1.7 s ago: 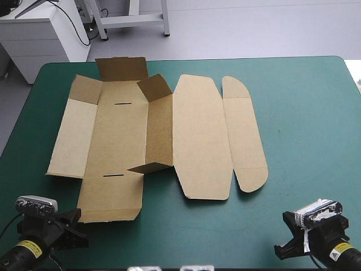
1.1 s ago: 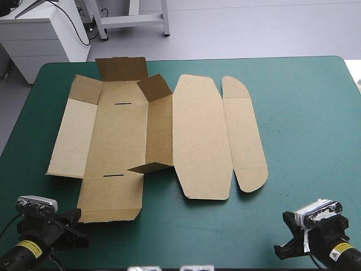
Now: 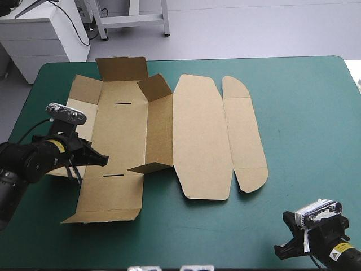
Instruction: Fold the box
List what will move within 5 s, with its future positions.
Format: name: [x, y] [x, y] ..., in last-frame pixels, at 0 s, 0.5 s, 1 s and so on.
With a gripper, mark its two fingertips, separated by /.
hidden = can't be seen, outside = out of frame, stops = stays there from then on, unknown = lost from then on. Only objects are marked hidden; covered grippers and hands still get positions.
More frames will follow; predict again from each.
brown cardboard box: [156, 139] [156, 139] [156, 139] [156, 139] [156, 139] [156, 139] [160, 138] [175, 137] [199, 146] [202, 171] [199, 177]
left gripper: [90, 143]/[108, 160] [66, 138]/[79, 151] [41, 133]/[50, 142] [33, 132]/[37, 138] [52, 139]/[50, 143] [70, 145]/[62, 147] [82, 142]/[76, 143] [102, 125]/[96, 127] [136, 102]/[132, 102] [164, 114]/[161, 111] [164, 128]/[158, 100]

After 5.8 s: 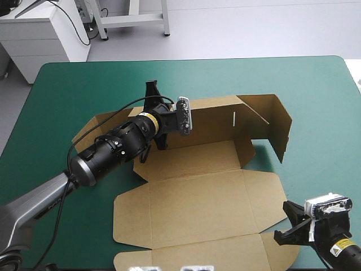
brown cardboard box: [196, 187] [195, 186] [195, 185] [194, 184] [187, 184] [180, 184] [171, 183] [161, 180] [159, 180] stops
left gripper: [164, 148]/[153, 84] [165, 149]/[156, 86] [166, 151]/[159, 89] [168, 152]/[161, 92] [166, 151]/[160, 92] [165, 150]/[159, 92] [162, 147]/[154, 89] [152, 138]/[139, 82] [151, 137]/[138, 81] [153, 138]/[140, 81] [155, 139]/[144, 81]
right gripper: [275, 235]/[284, 204] [266, 187]/[279, 163] [258, 138]/[274, 122] [250, 91]/[268, 83] [245, 97]/[263, 91] [241, 103]/[257, 100] [236, 106]/[251, 105] [232, 108]/[245, 107] [223, 119]/[236, 113] [225, 138]/[233, 125] [229, 159]/[232, 137]

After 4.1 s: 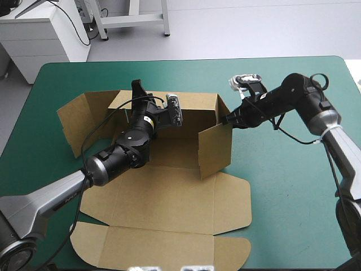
left gripper: [151, 137]/[138, 81] [153, 138]/[141, 81] [155, 139]/[144, 81] [157, 136]/[142, 78] [156, 134]/[141, 76] [157, 134]/[141, 76] [159, 137]/[139, 78] stops
right gripper: [222, 120]/[234, 114] [225, 141]/[233, 126] [229, 162]/[231, 138] [222, 166]/[222, 143] [223, 165]/[219, 144] [211, 155]/[201, 140] [204, 152]/[204, 137] [210, 165]/[206, 150] [213, 175]/[206, 161] [206, 172]/[203, 160] [205, 161]/[204, 149]

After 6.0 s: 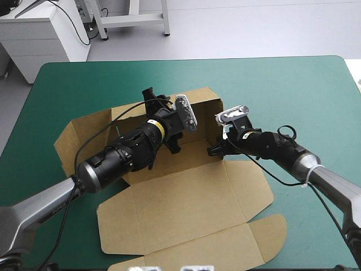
brown cardboard box: [171, 183] [180, 183] [190, 183] [201, 183] [208, 181] [210, 180] [210, 180] [211, 180] [217, 169] [220, 154] [222, 153]
left gripper: [178, 151]/[148, 89] [177, 157]/[142, 87] [154, 146]/[129, 94] [98, 110]/[105, 116] [76, 102]/[89, 114] [77, 104]/[90, 115] [77, 104]/[90, 115] [81, 107]/[92, 117] [85, 116]/[91, 120] [102, 127]/[105, 131] [121, 122]/[122, 127]
right gripper: [208, 151]/[218, 141] [215, 150]/[225, 141] [226, 149]/[236, 142] [240, 151]/[250, 146] [239, 135]/[251, 132] [231, 118]/[246, 116] [232, 116]/[246, 113] [228, 120]/[243, 119] [238, 109]/[253, 108] [249, 99]/[264, 99] [250, 99]/[264, 98]

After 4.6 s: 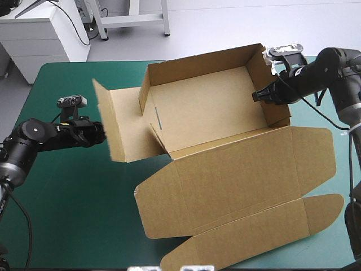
brown cardboard box: [221, 149] [222, 154] [220, 157] [212, 155] [205, 153] [199, 152] [197, 154] [194, 156] [179, 154] [173, 151] [168, 153]
left gripper: [108, 130]/[110, 135] [126, 119]/[127, 123] [139, 111]/[139, 114] [145, 108]/[142, 111] [150, 105]/[144, 108] [148, 105]/[142, 108] [146, 107]/[140, 110] [142, 110]/[136, 112] [133, 105]/[127, 107] [132, 101]/[127, 103] [130, 104]/[124, 106]
right gripper: [253, 97]/[267, 96] [249, 100]/[263, 100] [243, 101]/[257, 101] [234, 100]/[248, 99] [225, 98]/[239, 97] [219, 97]/[233, 97] [217, 97]/[231, 97] [214, 99]/[228, 98] [206, 96]/[220, 97] [204, 93]/[217, 94] [200, 95]/[214, 95]

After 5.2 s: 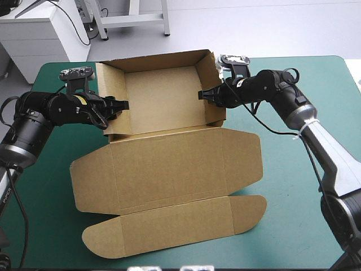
brown cardboard box: [167, 154] [170, 151] [174, 148] [188, 150] [201, 147] [196, 149] [197, 152] [198, 156] [198, 159] [193, 156] [189, 154]
left gripper: [129, 105]/[123, 107] [134, 101]/[128, 104] [139, 98]/[134, 101] [149, 103]/[142, 105] [141, 100]/[133, 101] [110, 104]/[102, 99] [116, 106]/[111, 104] [122, 108]/[120, 110] [126, 107]/[126, 111] [120, 96]/[121, 101] [115, 86]/[115, 92]
right gripper: [199, 95]/[213, 95] [203, 94]/[217, 95] [207, 93]/[221, 94] [212, 95]/[225, 96] [218, 94]/[232, 94] [215, 95]/[229, 95] [214, 97]/[228, 97] [213, 99]/[227, 99] [212, 101]/[226, 100] [211, 99]/[225, 99] [210, 98]/[224, 97]

